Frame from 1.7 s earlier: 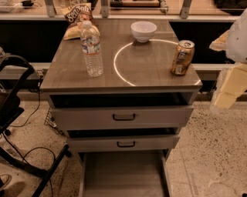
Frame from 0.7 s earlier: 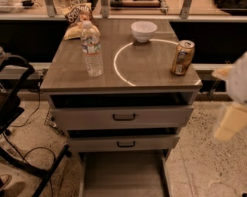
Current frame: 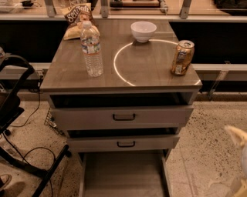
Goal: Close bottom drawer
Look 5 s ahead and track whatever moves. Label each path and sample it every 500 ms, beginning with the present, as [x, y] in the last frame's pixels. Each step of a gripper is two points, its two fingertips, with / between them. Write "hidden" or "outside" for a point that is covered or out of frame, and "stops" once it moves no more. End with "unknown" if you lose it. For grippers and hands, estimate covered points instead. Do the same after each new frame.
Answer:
white robot gripper with yellow fingers: [225, 127]/[223, 195] [217, 138]/[214, 195] [208, 148]/[205, 195] [194, 166]/[193, 195] [192, 185]/[193, 195] [203, 186]/[201, 195] outside outside outside outside outside

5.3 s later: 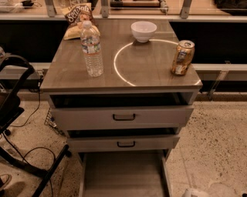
grey drawer with black handle: [125, 178] [125, 178] [125, 178] [125, 178] [125, 178] [125, 177] [125, 173] [125, 172] [124, 168] [124, 167] [124, 162]
white robot gripper with yellow fingers: [186, 193]/[186, 195] outside outside outside outside outside outside outside [145, 193]/[146, 195] [144, 192]/[145, 195] [143, 190]/[145, 195]

